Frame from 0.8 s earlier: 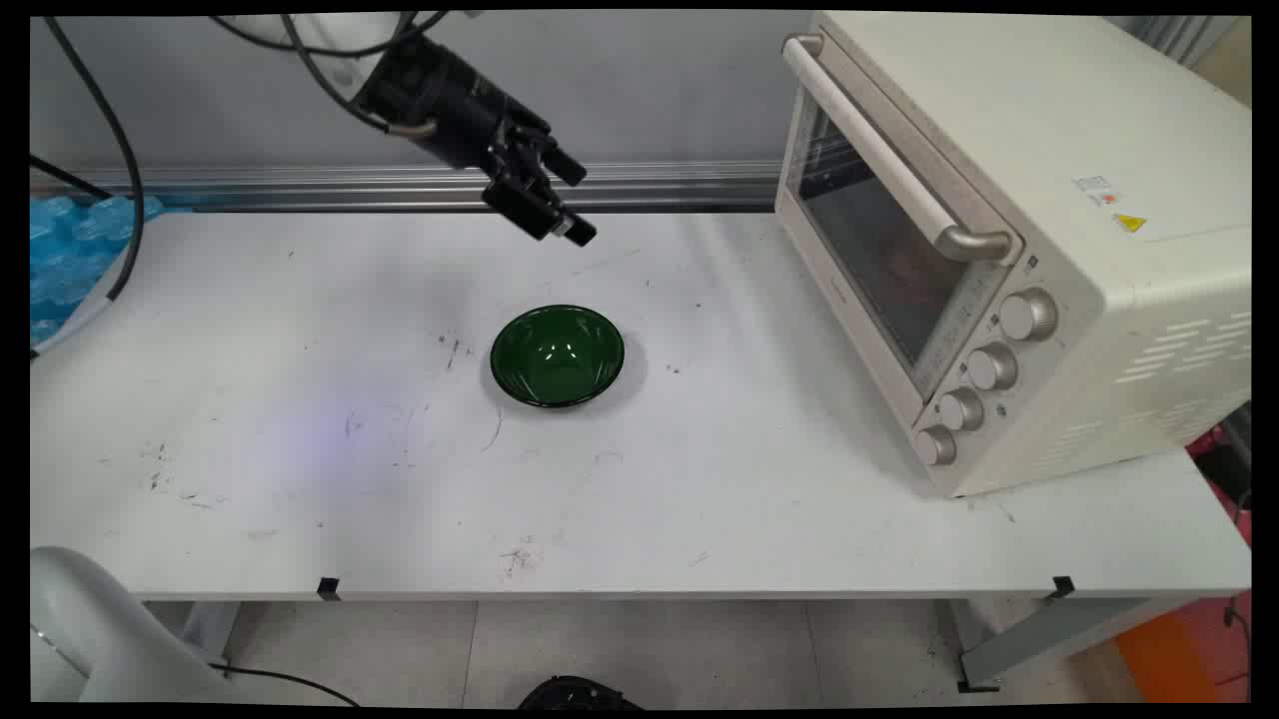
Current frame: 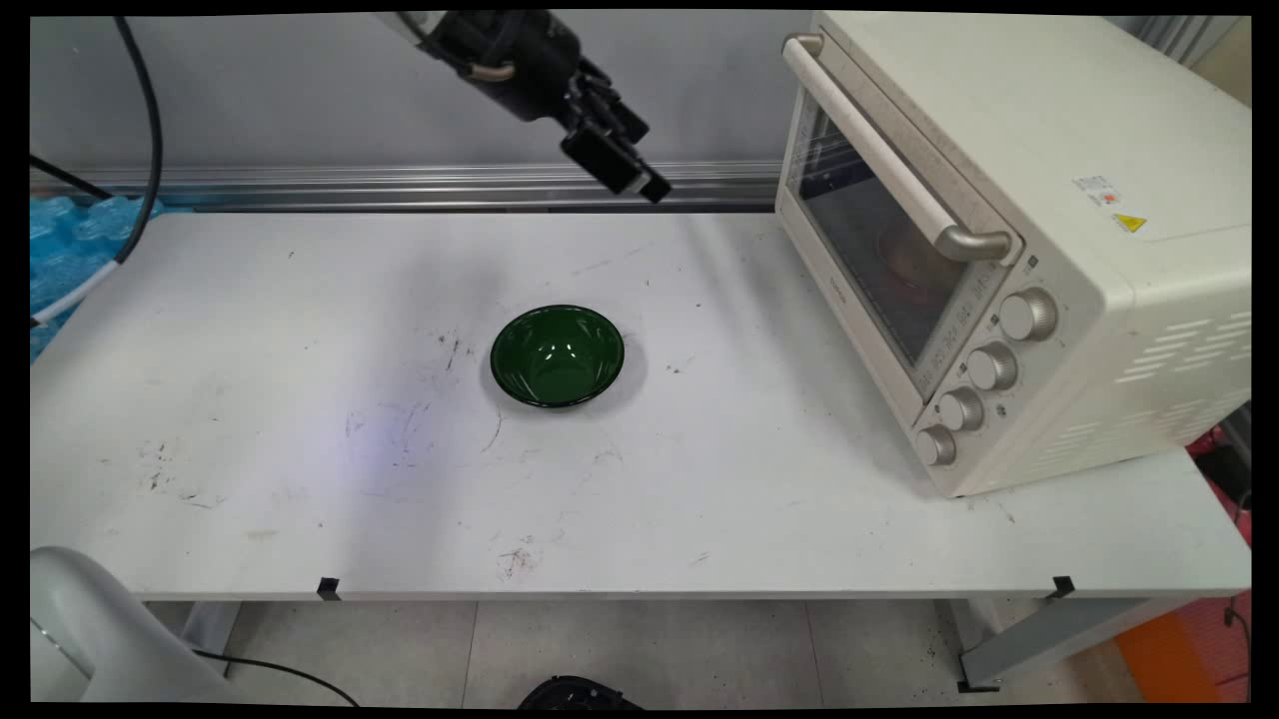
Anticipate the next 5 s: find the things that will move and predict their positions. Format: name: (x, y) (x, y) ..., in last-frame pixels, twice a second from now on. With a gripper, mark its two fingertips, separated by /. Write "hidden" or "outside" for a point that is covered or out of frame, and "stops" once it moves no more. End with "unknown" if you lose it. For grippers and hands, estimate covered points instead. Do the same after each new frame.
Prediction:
black robot gripper: (661, 196)/(642, 134) (724, 176)/(697, 113) (784, 155)/(752, 91) (835, 122)/(802, 56) (872, 105)/(844, 43) (882, 103)/(874, 70) (887, 105)/(893, 92) (888, 119)/(897, 107) (885, 132)/(895, 120) (881, 136)/(889, 126) (864, 144)/(872, 134)

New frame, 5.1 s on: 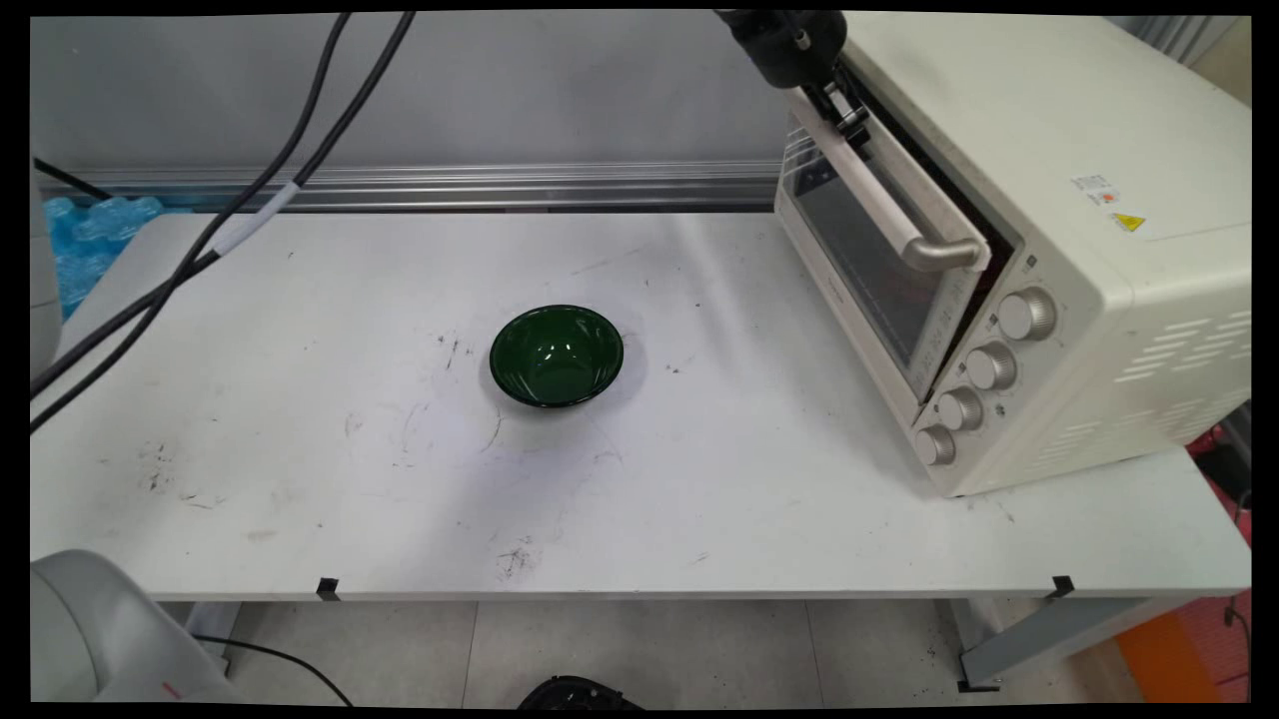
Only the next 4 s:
oven door with handle: (867, 222) (854, 227) (841, 235) (826, 241) (813, 249) (802, 257) (790, 265) (780, 274) (770, 283)
black robot gripper: (857, 146)/(865, 136) (833, 163)/(841, 153) (810, 185)/(820, 175) (791, 203)/(801, 193) (770, 223)/(780, 213) (754, 239)/(764, 229) (739, 255)/(748, 245) (723, 269)/(731, 259) (704, 282)/(712, 272)

